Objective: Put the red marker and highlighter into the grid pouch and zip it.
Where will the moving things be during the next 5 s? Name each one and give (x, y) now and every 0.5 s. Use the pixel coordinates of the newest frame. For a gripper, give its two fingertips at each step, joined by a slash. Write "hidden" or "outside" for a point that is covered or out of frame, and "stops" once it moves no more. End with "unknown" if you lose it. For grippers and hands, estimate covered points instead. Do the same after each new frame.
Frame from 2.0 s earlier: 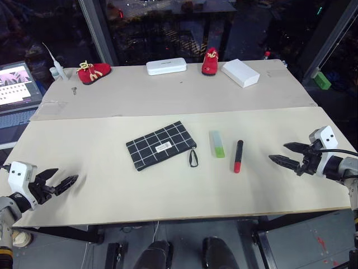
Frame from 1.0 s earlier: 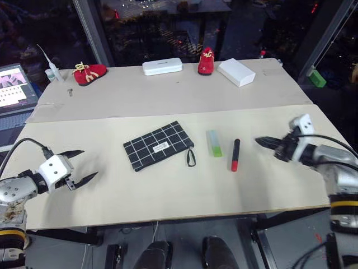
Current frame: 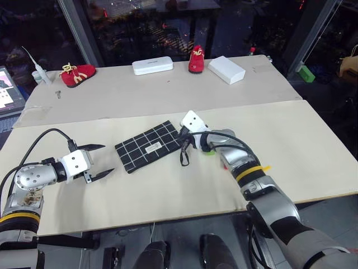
black grid pouch: (150, 147) (151, 147) (155, 146) (156, 146) (156, 145) (156, 143) (154, 140) (151, 133) stops
left gripper: (106, 146)/(115, 168) (113, 150)/(122, 172) (128, 147)/(137, 171) (136, 142)/(147, 164) (142, 146)/(151, 164) (146, 149)/(151, 158) (146, 151)/(149, 154) (142, 143)/(145, 146) (142, 142)/(145, 144) stops
right gripper: (176, 138)/(175, 141) (174, 145)/(174, 148) (176, 149)/(176, 151) (177, 148)/(177, 151) (178, 148)/(178, 150) (180, 134)/(176, 139) (182, 111)/(173, 121) (191, 120)/(180, 134) (193, 120)/(180, 133) (185, 123)/(182, 127) (172, 133)/(171, 135)

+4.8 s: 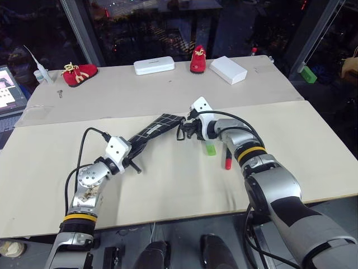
black grid pouch: (153, 132) (151, 134) (157, 133) (160, 132) (161, 132) (160, 132) (160, 132) (160, 132) (163, 134) stops
red and black marker: (229, 153) (229, 153) (229, 153) (229, 153) (229, 153) (234, 155) (233, 155) (241, 155) (236, 132) (216, 123) (202, 125)
left gripper: (144, 141)/(147, 143) (144, 141)/(147, 143) (145, 140)/(148, 143) (148, 140)/(150, 143) (149, 140)/(152, 143) (148, 141)/(151, 143) (149, 142)/(152, 144) (148, 141)/(151, 144) (151, 143)/(153, 145) (152, 144)/(155, 146) (153, 144)/(156, 147)
right gripper: (182, 125)/(180, 127) (158, 144)/(157, 146) (142, 142)/(141, 145) (138, 141)/(136, 150) (173, 136)/(169, 155) (238, 112)/(220, 123) (243, 143)/(224, 145) (245, 151)/(235, 153) (239, 130)/(234, 134) (217, 120)/(215, 125) (203, 121)/(202, 126)

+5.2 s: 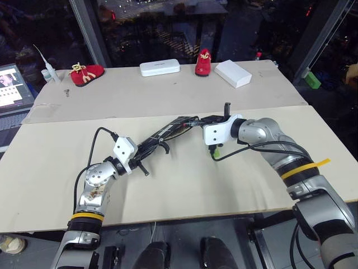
red and black marker: (200, 123) hidden hidden (169, 136) hidden (169, 136) (168, 134) (169, 134) hidden hidden hidden
green highlighter: (213, 144) (213, 144) (213, 144) (210, 143) (207, 142) (214, 121) (227, 88) (202, 130) (196, 130) hidden hidden
right gripper: (201, 119)/(201, 124) (167, 135)/(168, 140) (183, 108)/(182, 128) (219, 119)/(205, 131) (215, 145)/(202, 151) (220, 125)/(213, 129) (234, 93)/(228, 98) (208, 126)/(208, 132) (200, 124)/(201, 130) (186, 129)/(187, 134) (171, 133)/(173, 139)

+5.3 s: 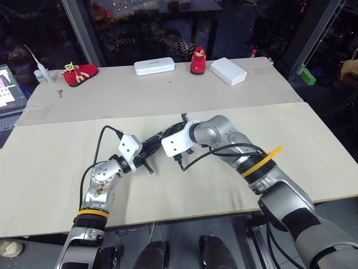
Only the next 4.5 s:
black grid pouch: (168, 136) (168, 136) (169, 135) (169, 134) (169, 134) (171, 136) (171, 136) (182, 145) (188, 156) (186, 160)
left gripper: (159, 143)/(162, 146) (159, 144)/(162, 146) (160, 144)/(163, 146) (160, 144)/(162, 146) (159, 143)/(162, 146) (159, 143)/(162, 145) (159, 143)/(162, 145) (166, 150)/(168, 153) (173, 153)/(178, 165) (151, 146)/(162, 158)
right gripper: (162, 136)/(164, 141) (167, 135)/(165, 147) (173, 139)/(165, 151) (171, 141)/(165, 150) (171, 143)/(170, 146) (204, 134)/(203, 137) (225, 128)/(218, 137) (241, 138)/(230, 151) (248, 148)/(238, 161) (252, 153)/(241, 164)

